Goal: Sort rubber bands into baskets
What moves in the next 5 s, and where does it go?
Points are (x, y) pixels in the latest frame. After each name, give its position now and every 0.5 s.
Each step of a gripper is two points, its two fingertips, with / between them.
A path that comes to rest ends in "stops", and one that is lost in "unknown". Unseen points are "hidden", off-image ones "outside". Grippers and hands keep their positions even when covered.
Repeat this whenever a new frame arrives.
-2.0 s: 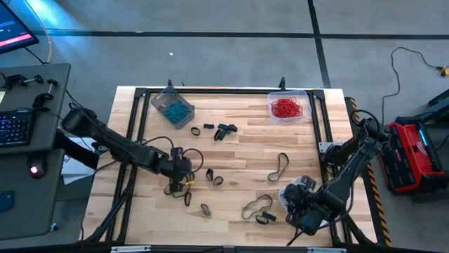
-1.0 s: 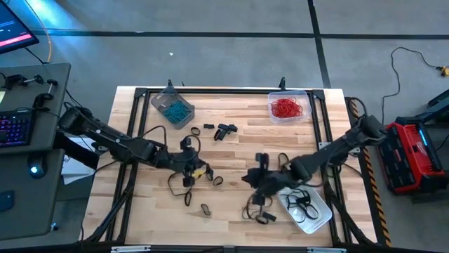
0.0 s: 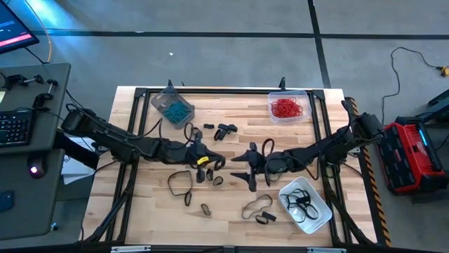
black rubber band: (220, 164) (228, 161) (232, 162) (239, 167) (265, 180) hidden hidden hidden hidden hidden (291, 203)
robot's left gripper: (222, 157)/(222, 157) (229, 156)/(229, 156) (233, 158)/(233, 158) (230, 161)/(230, 166) (228, 160)/(228, 168) (227, 160)/(227, 169) (227, 160)/(227, 168) (227, 161)/(227, 169) (223, 165)/(223, 169) stops
robot's right gripper: (231, 173)/(231, 161) (228, 169)/(228, 155) (228, 163)/(228, 161) (235, 169)/(235, 169) (264, 184)/(264, 184) (299, 205)/(299, 205) (297, 206)/(297, 206) (292, 212)/(295, 206) (280, 192)/(283, 183) (271, 187)/(270, 177) (269, 182)/(268, 171)

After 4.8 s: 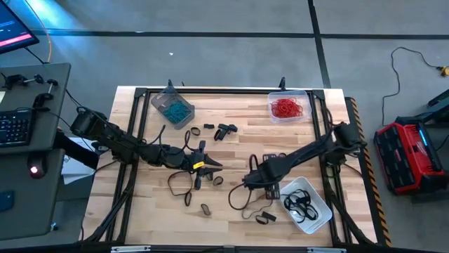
long black rubber band: (279, 167) (279, 167) (279, 167) hidden hidden hidden hidden hidden hidden hidden (303, 204)
robot's left gripper: (222, 166)/(222, 169) (222, 166)/(222, 169) (222, 166)/(222, 169) (222, 166)/(222, 169) (222, 166)/(222, 169) (222, 166)/(222, 169) (222, 166)/(222, 169) (222, 166)/(222, 169) (222, 163)/(222, 166) (218, 163)/(218, 163) (213, 156)/(213, 156)
robot's right gripper: (270, 183)/(269, 174) (269, 182)/(268, 171) (272, 180)/(272, 174) (268, 176)/(268, 176) (274, 180)/(274, 180) (290, 205)/(290, 205) (310, 206)/(310, 206) (298, 202)/(299, 202) (296, 200)/(298, 194) (266, 185)/(266, 185) (236, 163)/(236, 163)

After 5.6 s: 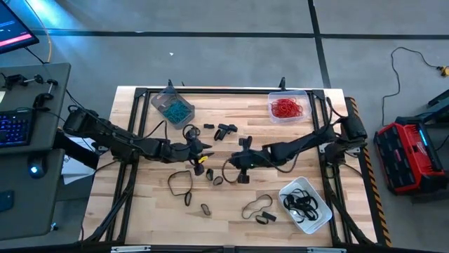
small black rubber band: (218, 134) (218, 134) (218, 134) (218, 134) (219, 135) (221, 139) (228, 156) (230, 163) (232, 169) (240, 178) hidden
robot's left gripper: (212, 147)/(214, 153) (214, 147)/(216, 154) (213, 148)/(215, 154) (216, 141)/(219, 148) (216, 138)/(219, 145) (217, 145)/(218, 146) (222, 157)/(222, 157) (225, 167)/(225, 167) (225, 170)/(225, 170) (226, 170)/(225, 172) (223, 160)/(223, 166)
robot's right gripper: (229, 161)/(229, 161) (227, 161)/(227, 161) (229, 156)/(229, 156) (232, 155)/(232, 155) (232, 158)/(232, 158) (234, 165)/(234, 165) (232, 167)/(233, 161) (230, 169)/(232, 160) (231, 177)/(231, 168) (235, 179)/(235, 178) (275, 199)/(275, 199)

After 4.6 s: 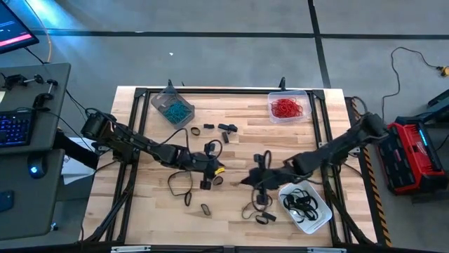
small black rubber band: (245, 181) hidden hidden hidden hidden hidden hidden hidden hidden (301, 209) (301, 209)
small round black rubber band: (196, 131) (196, 131) (196, 131) hidden hidden hidden hidden hidden hidden (223, 162) (227, 169)
robot's left gripper: (225, 167)/(225, 171) (222, 157)/(222, 164) (220, 151)/(220, 158) (214, 146)/(215, 152) (201, 132)/(203, 139) (198, 127)/(200, 133) (197, 131)/(199, 137) (199, 136)/(199, 137) (207, 144)/(207, 144) (223, 165)/(223, 165) (227, 172)/(227, 172)
robot's right gripper: (242, 182)/(242, 182) (286, 202)/(286, 202) (300, 202)/(300, 202) (303, 204)/(305, 201) (295, 208)/(299, 199) (293, 206)/(297, 197) (293, 206)/(297, 197) (293, 206)/(297, 196) (282, 196)/(285, 189) (255, 186)/(255, 185) (238, 170)/(240, 164)

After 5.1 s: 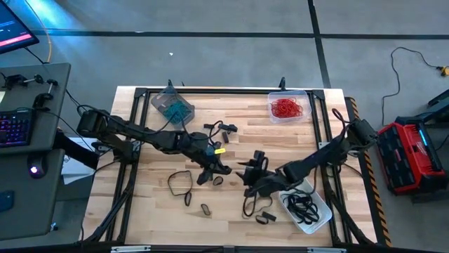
small round black rubber band: (227, 170) (229, 171) (236, 176) (257, 187) hidden hidden hidden hidden hidden (298, 204) (298, 204)
small black rubber band: (210, 174) (210, 174) (210, 174) (210, 174) (210, 174) (210, 174) (210, 174) (210, 174) (210, 173) (224, 165) (231, 166)
robot's left gripper: (227, 173)/(227, 173) (229, 174)/(229, 174) (230, 167)/(230, 170) (231, 163)/(229, 171) (227, 164)/(225, 172) (220, 163)/(219, 171) (216, 166)/(215, 172) (210, 172)/(207, 179) (210, 173)/(208, 176) (223, 169)/(223, 169) (231, 169)/(231, 169)
robot's right gripper: (236, 171)/(238, 164) (230, 170)/(231, 165) (234, 172)/(234, 172) (254, 182)/(254, 182) (284, 193)/(284, 193) (298, 200)/(298, 199) (296, 202)/(299, 194) (286, 195)/(289, 188) (278, 193)/(281, 185) (251, 189)/(253, 181) (237, 176)/(239, 168)

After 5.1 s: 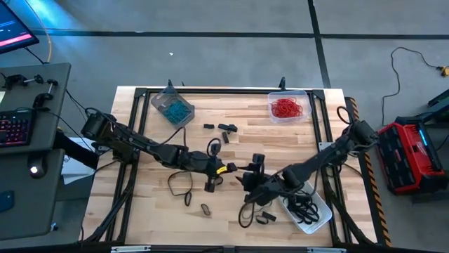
small black rubber band: (232, 167) (234, 169) (244, 174) hidden hidden hidden hidden hidden (300, 199) stops
large black rubber band: (180, 183) (180, 183) (180, 183) (180, 183) (180, 183) (180, 183) (180, 183) (192, 180) (205, 176) (213, 172) (218, 171)
robot's left gripper: (232, 170)/(232, 170) (233, 171)/(233, 171) (230, 171)/(230, 174) (217, 172)/(215, 179) (202, 172)/(201, 178) (183, 169)/(183, 176) (180, 173)/(180, 174) (198, 172)/(198, 172) (210, 167)/(210, 167) (215, 163)/(215, 163) (219, 161)/(219, 161)
robot's right gripper: (236, 176)/(238, 168) (234, 171)/(234, 170) (243, 177)/(243, 177) (287, 204)/(287, 204) (301, 203)/(301, 203) (299, 206)/(301, 199) (290, 205)/(292, 196) (260, 202)/(260, 195) (233, 187)/(233, 181) (224, 178)/(224, 169) (220, 178)/(219, 167)

